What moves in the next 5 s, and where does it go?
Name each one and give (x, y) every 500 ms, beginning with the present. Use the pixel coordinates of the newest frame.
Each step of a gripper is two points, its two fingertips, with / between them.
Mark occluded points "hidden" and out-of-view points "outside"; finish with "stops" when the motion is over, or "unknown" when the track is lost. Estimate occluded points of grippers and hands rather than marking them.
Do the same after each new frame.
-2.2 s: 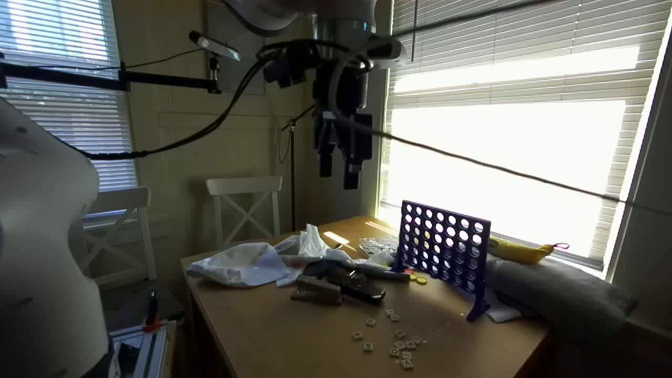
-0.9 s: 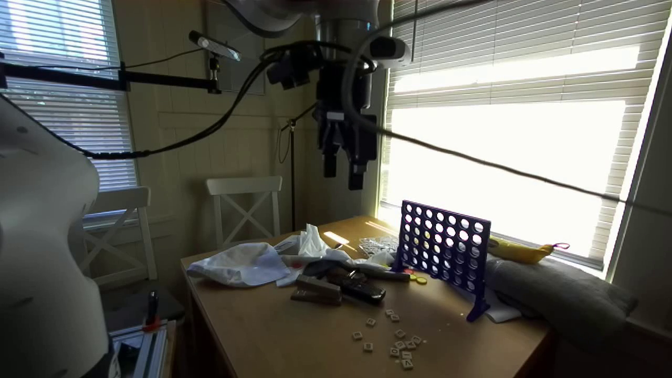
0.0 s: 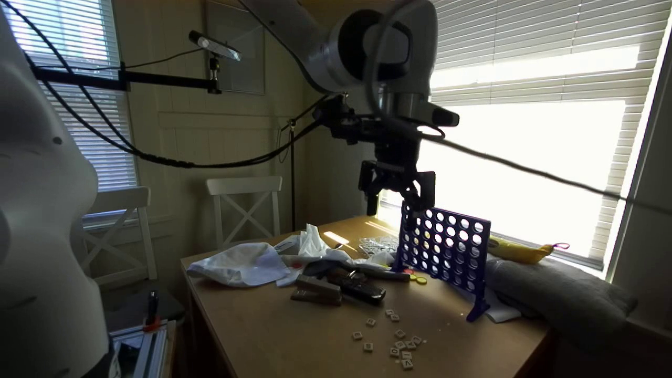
gripper: (411, 228)/(375, 214) (412, 234)/(376, 220) (417, 257)/(382, 240) (433, 286)/(397, 268) (430, 299)/(407, 286) (415, 316)/(411, 313) (412, 323)/(412, 323) (415, 331)/(415, 331) (417, 333)/(417, 333) stops

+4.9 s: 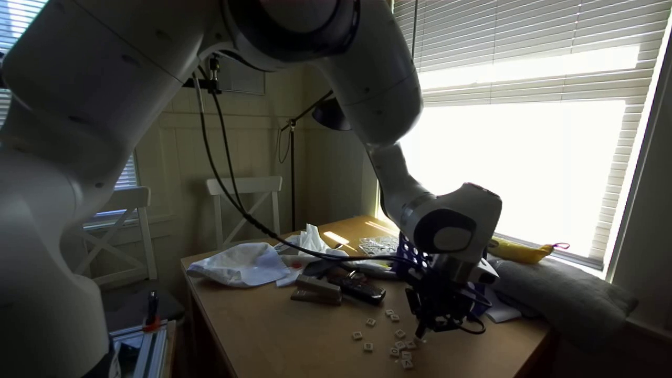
gripper: (421, 336)/(420, 336) (413, 338)/(413, 338) (423, 344)/(422, 343) (431, 342)/(430, 342) (428, 337)/(428, 337) (423, 332)/(423, 332) (420, 328)/(419, 328) (417, 326)/(417, 326) (417, 324)/(416, 324) (410, 316)/(410, 316) (410, 320)/(410, 320)

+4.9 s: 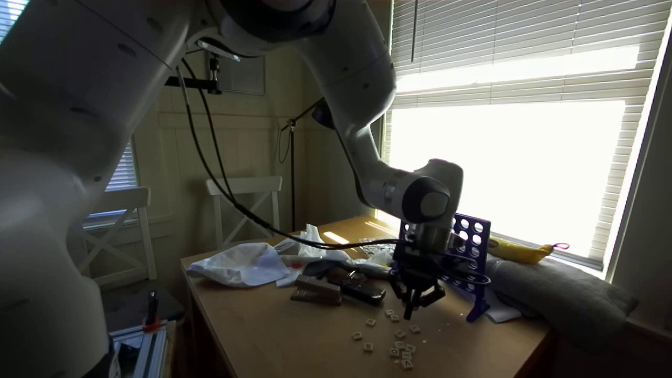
gripper: (408, 318)/(408, 318) (411, 329)/(410, 329) (412, 343)/(411, 343) (413, 346)/(413, 346) (411, 344)/(410, 344) (411, 346)/(411, 346) (414, 344)/(414, 343) (415, 343)/(415, 343) (423, 339)/(423, 339) (431, 334)/(431, 334) (423, 342)/(423, 341)

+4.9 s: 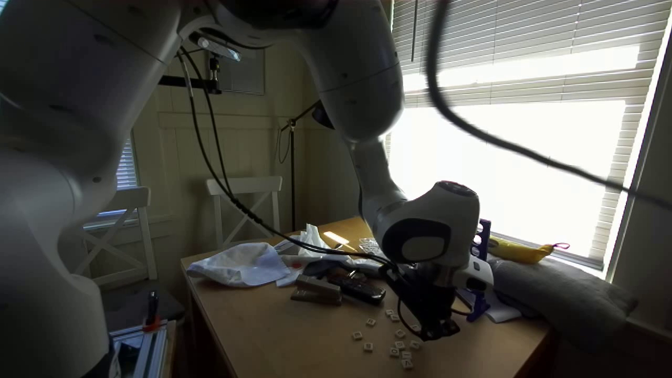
small white letter tile: (415, 345) (415, 345) (419, 348) (423, 348) (428, 347) (427, 345) (429, 350) (430, 348) (430, 341) stops

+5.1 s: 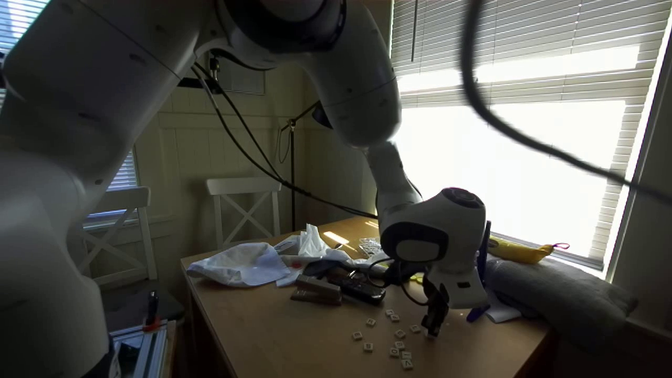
gripper: (434, 334)/(434, 334) (434, 333)/(434, 332) (432, 332)/(432, 332) (426, 333)/(426, 332) (423, 334)/(423, 333) (426, 339)/(426, 339) (432, 321)/(432, 321) (424, 313)/(424, 313) (414, 324)/(414, 323) (418, 325)/(418, 325) (418, 319)/(419, 319)

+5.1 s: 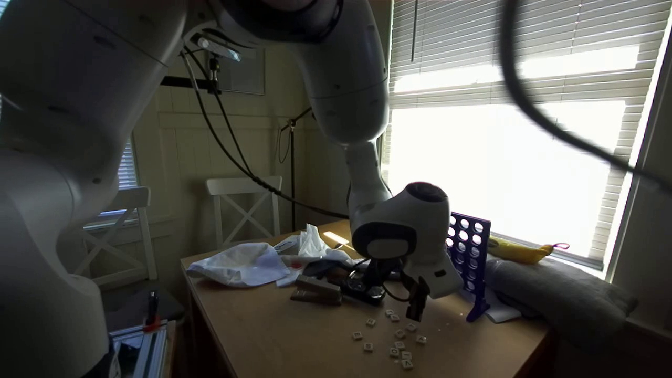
small white letter tile: (412, 328) (412, 327) (416, 328) (414, 327) (408, 328) (409, 333) (413, 340) (416, 343) (413, 342) stops
gripper: (417, 319)/(417, 318) (415, 323)/(415, 322) (418, 324)/(418, 323) (416, 322)/(416, 321) (410, 321)/(410, 321) (408, 327)/(408, 327) (414, 337)/(414, 336) (416, 339)/(416, 338) (411, 338)/(411, 337) stops

